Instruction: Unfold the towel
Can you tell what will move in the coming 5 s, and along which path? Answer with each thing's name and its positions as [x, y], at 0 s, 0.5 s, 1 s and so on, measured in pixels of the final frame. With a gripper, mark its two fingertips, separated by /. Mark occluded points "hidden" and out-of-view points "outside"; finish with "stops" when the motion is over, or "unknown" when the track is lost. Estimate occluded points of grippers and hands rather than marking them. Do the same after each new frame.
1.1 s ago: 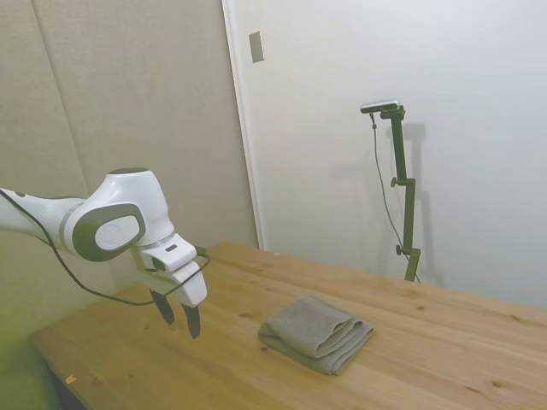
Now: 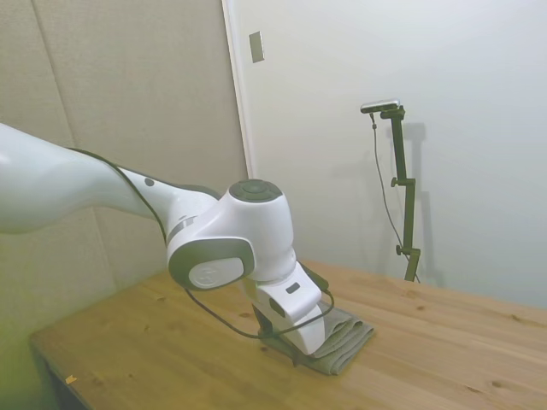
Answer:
grey towel: [315, 334] [315, 334] [315, 334] [315, 334] [315, 334] [315, 334] [315, 334] [315, 334] [315, 334] [310, 328] [300, 320]
gripper: [297, 362]/[270, 334] [313, 363]/[286, 332] [319, 363]/[292, 331] [313, 366]/[287, 334] [320, 365]/[293, 334] [324, 363]/[297, 333] [318, 360]/[298, 337] [310, 357]/[301, 347] [306, 344]/[306, 344] [284, 295]/[284, 295] [237, 268]/[237, 268]

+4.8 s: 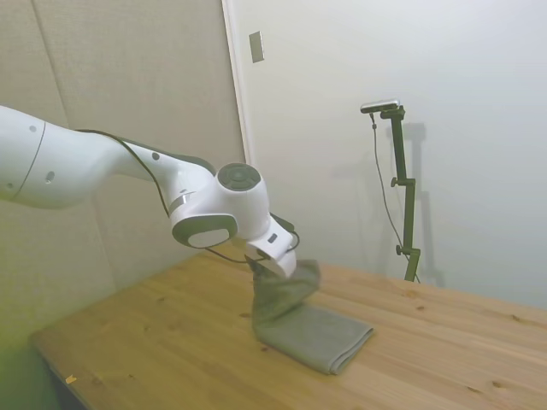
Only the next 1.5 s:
gripper: [254, 270]/[254, 270] [236, 287]/[236, 287] [238, 285]/[237, 285] [241, 284]/[228, 280]

